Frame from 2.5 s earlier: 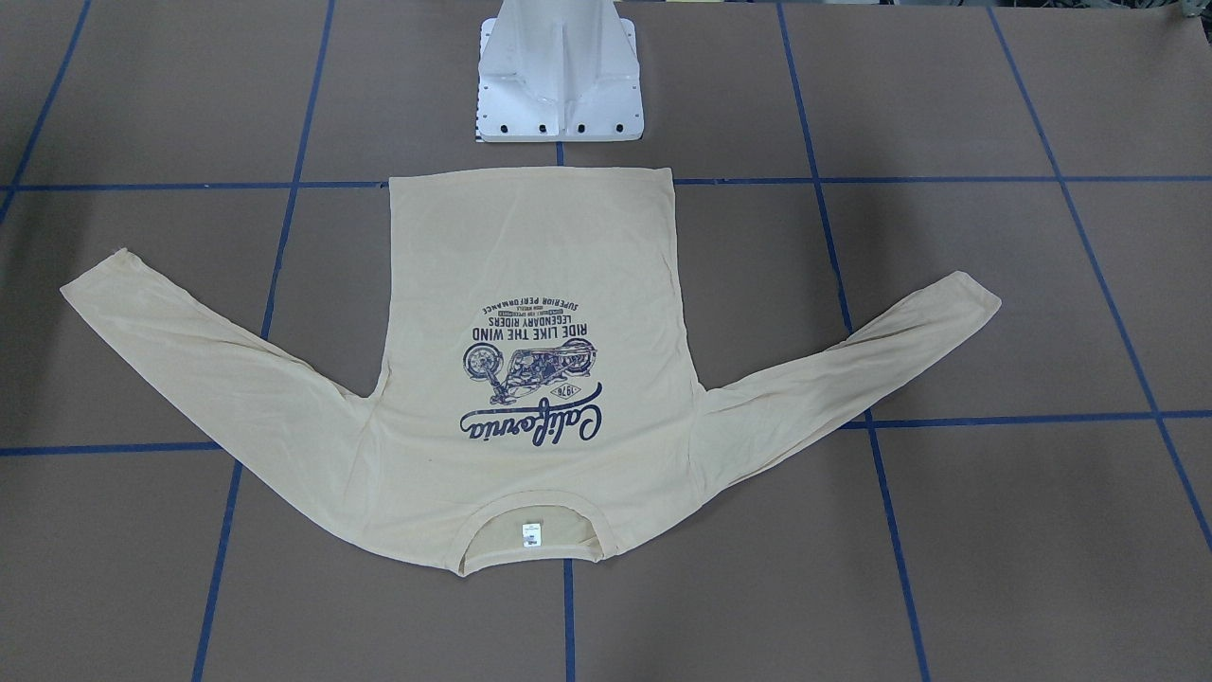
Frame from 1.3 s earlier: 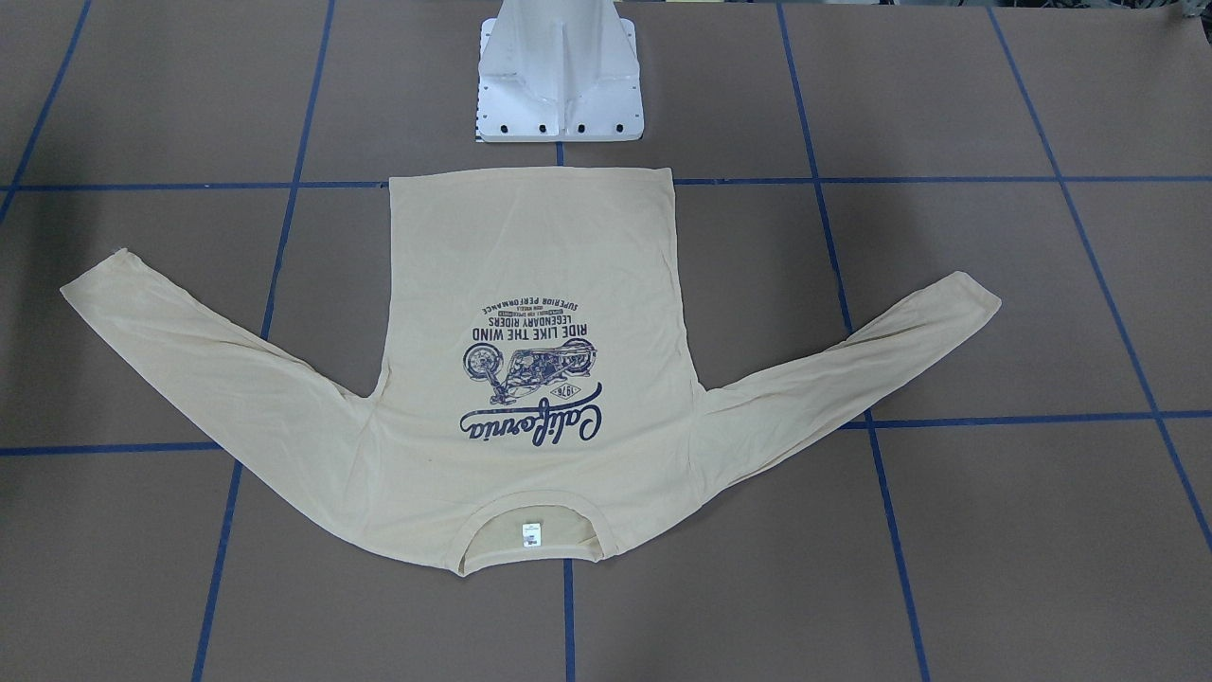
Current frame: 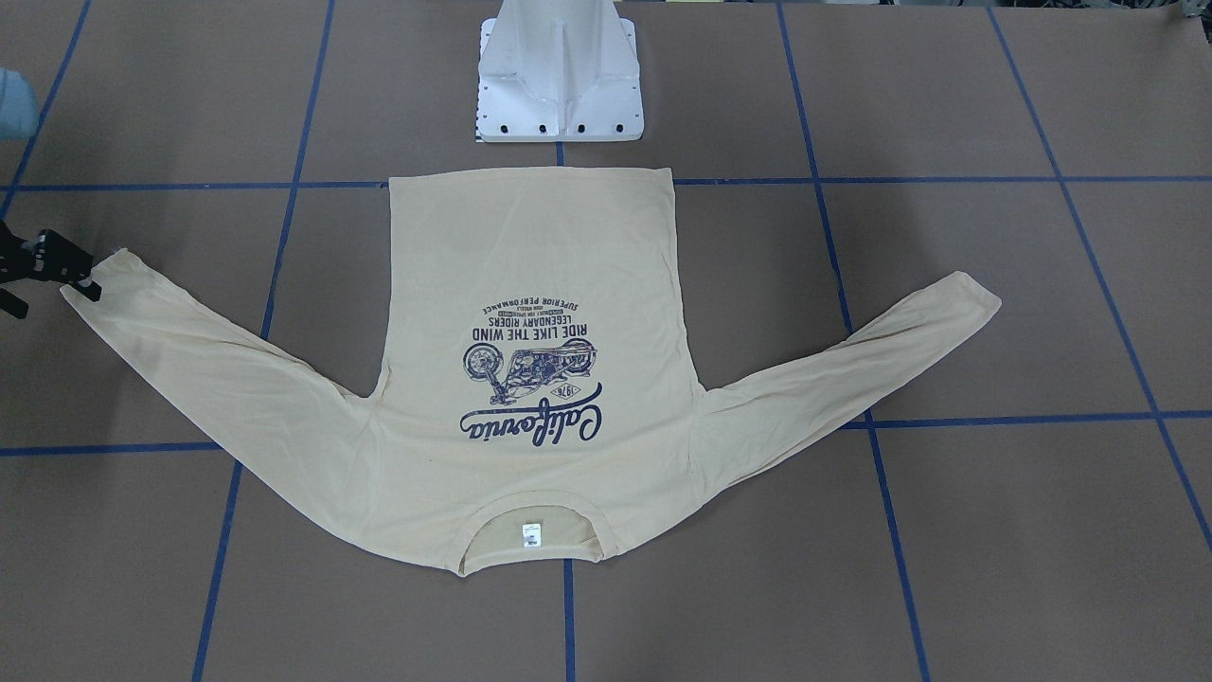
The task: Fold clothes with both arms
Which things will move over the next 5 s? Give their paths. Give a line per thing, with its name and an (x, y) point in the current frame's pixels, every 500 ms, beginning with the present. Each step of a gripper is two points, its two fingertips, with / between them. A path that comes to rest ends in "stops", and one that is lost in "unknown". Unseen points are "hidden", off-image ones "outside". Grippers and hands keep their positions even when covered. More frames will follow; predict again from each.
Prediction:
robot's right gripper: (96, 297)/(29, 313) (115, 285)/(47, 297) (111, 279)/(43, 289) (113, 281)/(47, 291) (112, 283)/(51, 291) (109, 285)/(60, 292) (108, 285)/(78, 290) (110, 282)/(103, 283) (96, 283)/(94, 284) (122, 290)/(120, 291) (209, 316)/(207, 317)

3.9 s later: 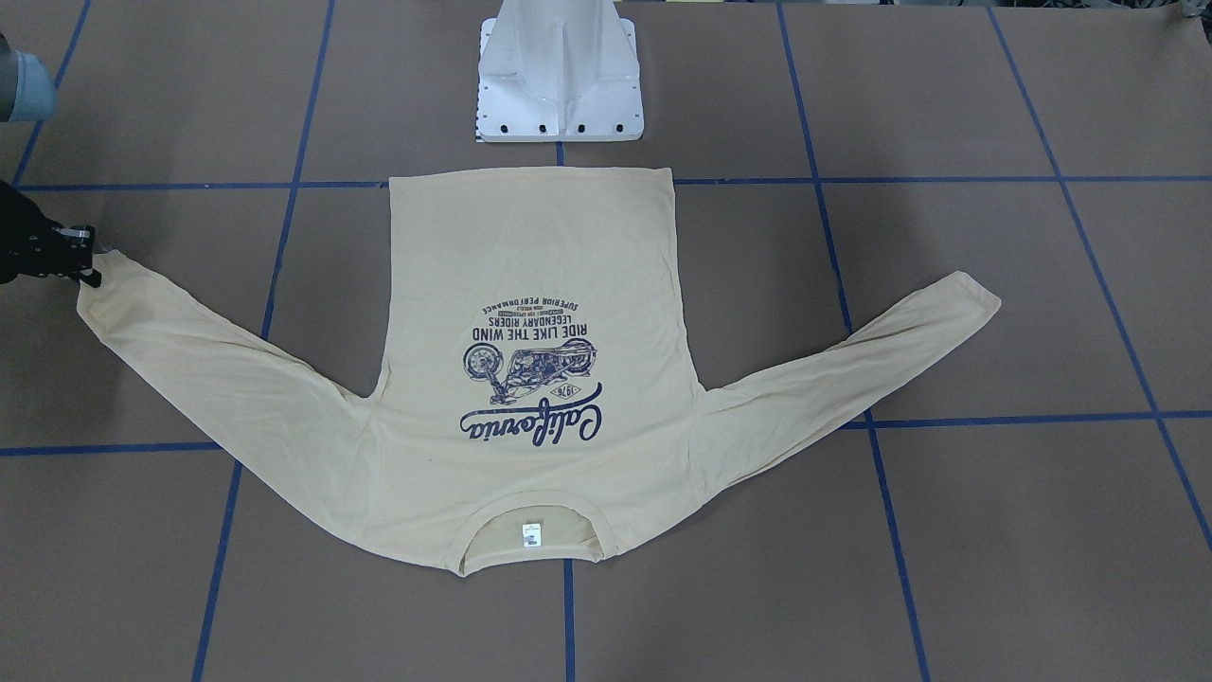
cream long-sleeve shirt: (528, 373) (534, 375) (539, 377) (545, 379) (552, 380) (560, 382) stops
robot's right gripper: (97, 283)/(95, 283) (111, 285)/(109, 286) (189, 314)/(187, 314) (297, 317)/(295, 317) (423, 330)/(420, 331) (543, 394)/(540, 395) (588, 401)/(586, 402) (639, 425)/(637, 426) (691, 436)/(648, 441) (707, 429)/(630, 437) (686, 409)/(607, 412)

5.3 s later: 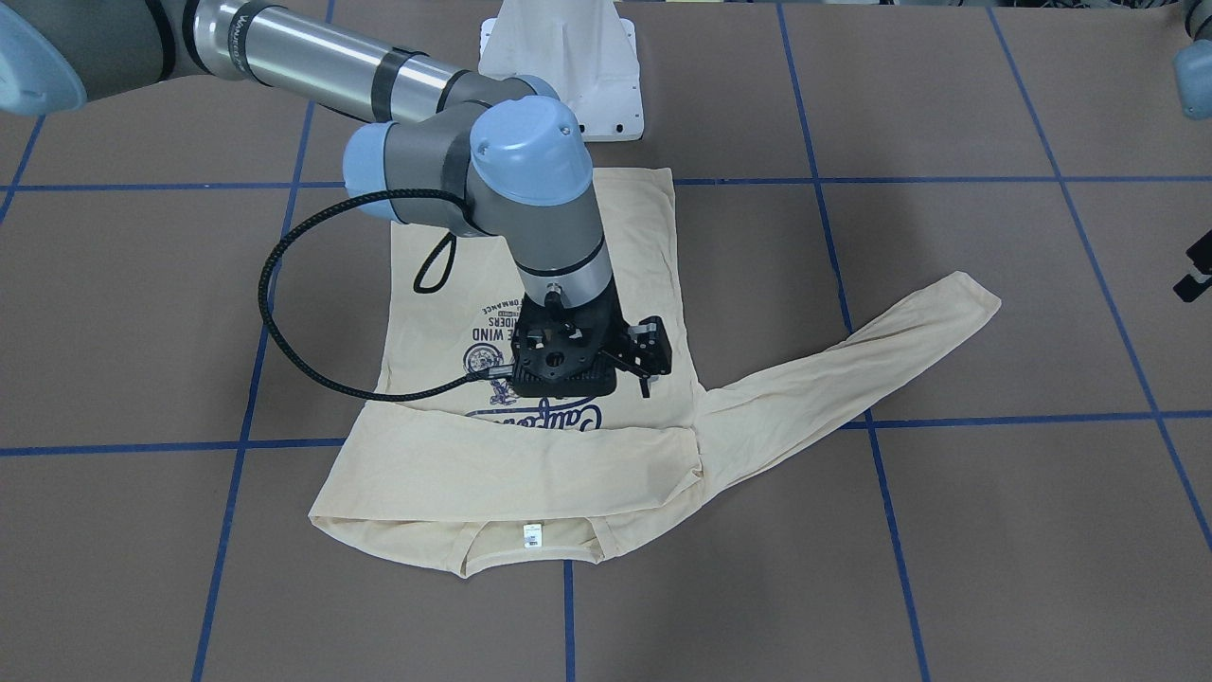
robot's left gripper: outside/(1182, 298) (1117, 303)/(1059, 307) (1031, 301)/(976, 309) (1006, 299)/(952, 307) (1002, 295)/(951, 302) (996, 296)/(953, 302) (981, 299)/(958, 302) (959, 294)/(958, 294) (921, 259)/(920, 259) (881, 277)/(879, 277) (789, 292)/(788, 292)
robot's right gripper: (642, 392)/(563, 394) (508, 352)/(428, 355) (390, 311)/(305, 316) (358, 290)/(273, 295) (359, 286)/(274, 292) (359, 286)/(274, 292) (359, 286)/(274, 292) (356, 287)/(271, 293) (343, 290)/(259, 294) (302, 275)/(220, 276) (260, 258)/(178, 258)

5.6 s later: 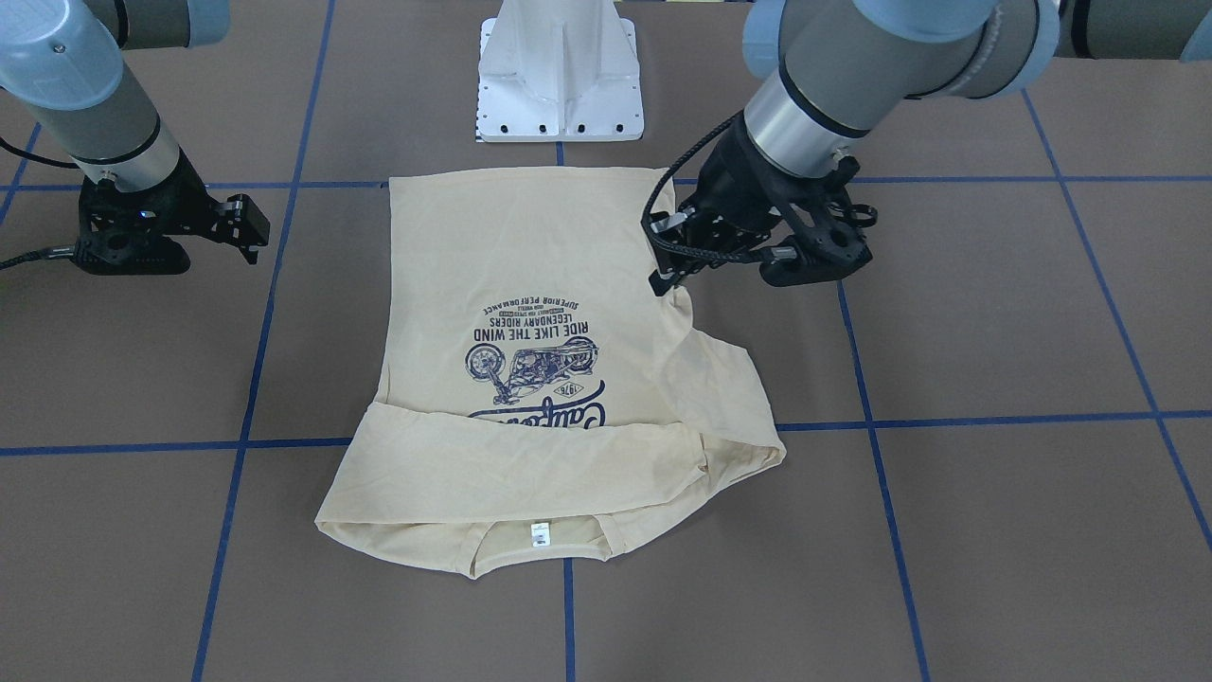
robot's left gripper: (662, 291)/(661, 292) (576, 276)/(574, 277) (544, 266)/(543, 266) (525, 289)/(523, 289) (502, 328)/(501, 328) (470, 319)/(468, 319) (452, 327)/(417, 325) (475, 317)/(410, 308) (561, 274)/(501, 269) (639, 234)/(579, 229) (657, 209)/(597, 202)
robot's right gripper: (252, 258)/(170, 258) (252, 258)/(171, 258) (253, 259)/(171, 259) (253, 262)/(172, 261) (256, 264)/(174, 264) (258, 270)/(177, 270) (263, 270)/(182, 271) (281, 269)/(202, 272) (368, 248)/(298, 254) (433, 212)/(372, 215) (439, 192)/(381, 193)

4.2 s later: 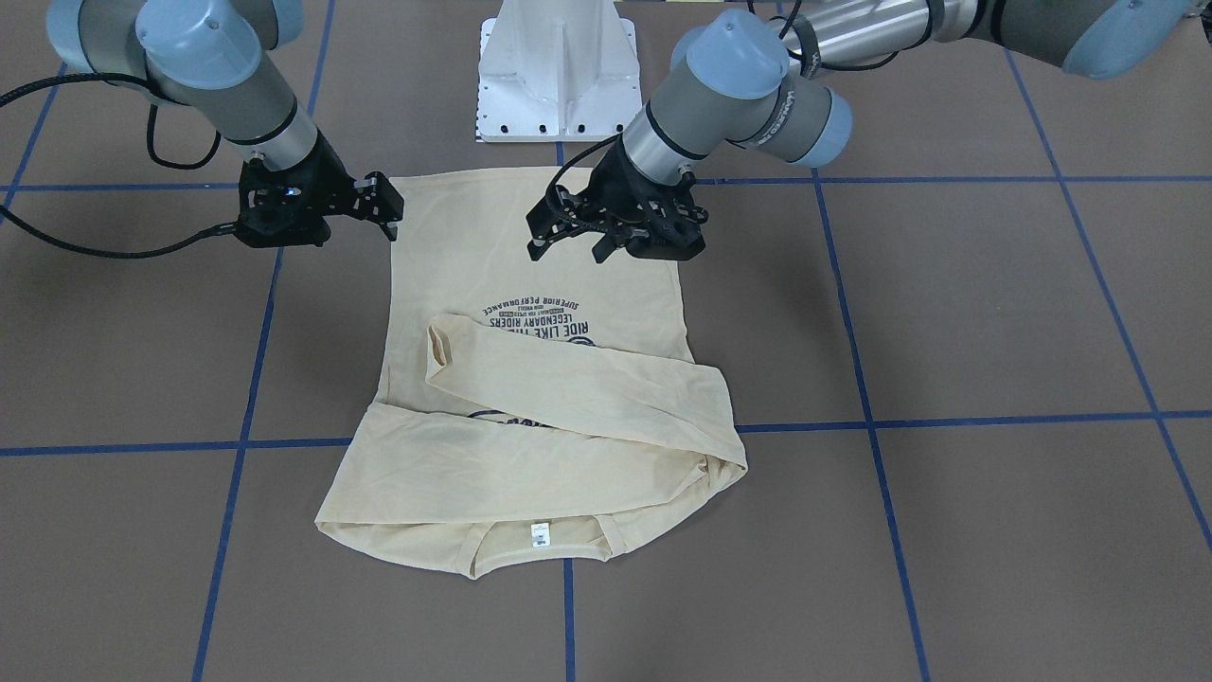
robot's left gripper: (593, 259)/(534, 256) (651, 224)/(591, 218) (657, 202)/(596, 194) (656, 198)/(594, 189) (656, 199)/(595, 190) (655, 199)/(594, 190) (656, 199)/(594, 191) (653, 187)/(593, 181) (682, 175)/(627, 177) (689, 168)/(638, 172) (682, 172)/(640, 176)
robot's right gripper: (394, 235)/(327, 240) (441, 202)/(382, 205) (438, 188)/(380, 190) (431, 190)/(376, 190) (424, 187)/(383, 187) (413, 183)/(397, 183) (406, 181)/(404, 181) (418, 171)/(417, 171) stops

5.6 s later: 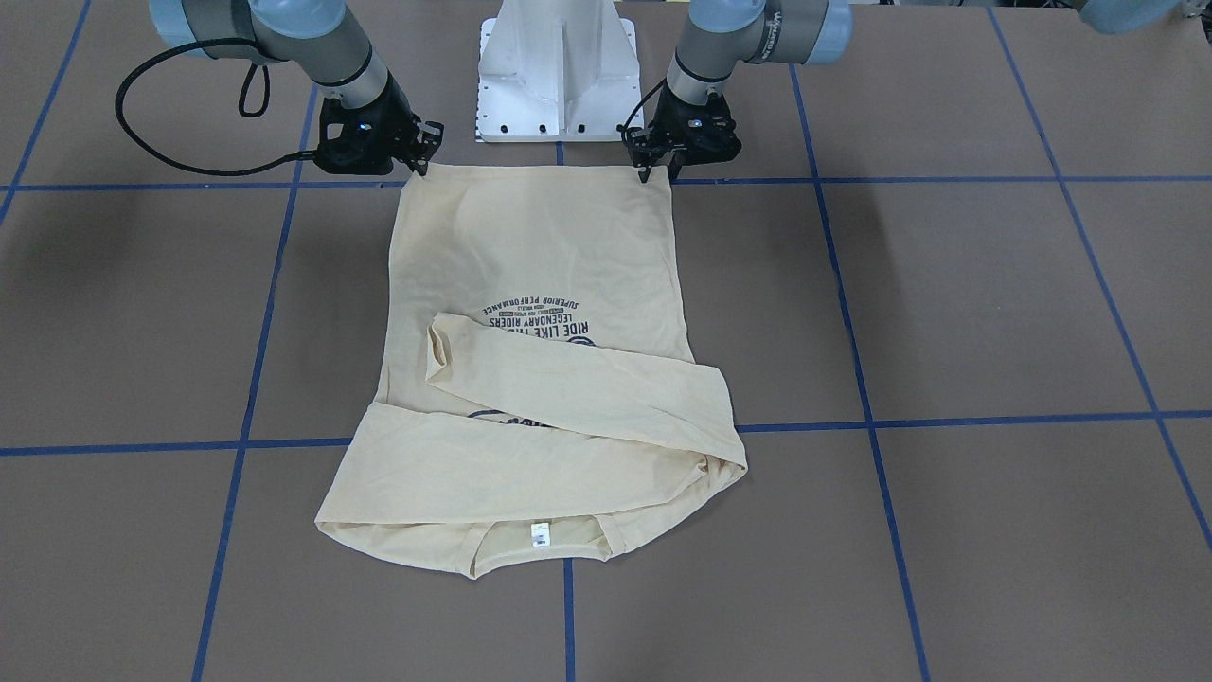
cream long-sleeve shirt: (534, 375) (534, 375) (534, 372) (534, 352) (534, 338) (534, 342) (534, 368) (534, 402) stops
robot's left gripper: (668, 178)/(641, 181) (652, 179)/(649, 179) (648, 163)/(647, 163) (660, 143)/(659, 143) (650, 112)/(648, 112) (668, 128)/(667, 128) (693, 203)/(691, 203) (714, 316)/(712, 316) (710, 395)/(708, 395) (707, 432)/(705, 432) (713, 464)/(712, 465)
robot's right gripper: (423, 171)/(421, 171) (422, 172)/(420, 172) (419, 173)/(418, 173) (408, 153)/(406, 153) (409, 112)/(407, 112) (406, 162)/(404, 162) (362, 251)/(360, 251) (354, 340)/(352, 340) (362, 402)/(361, 401) (371, 439)/(370, 439) (370, 467)/(368, 466)

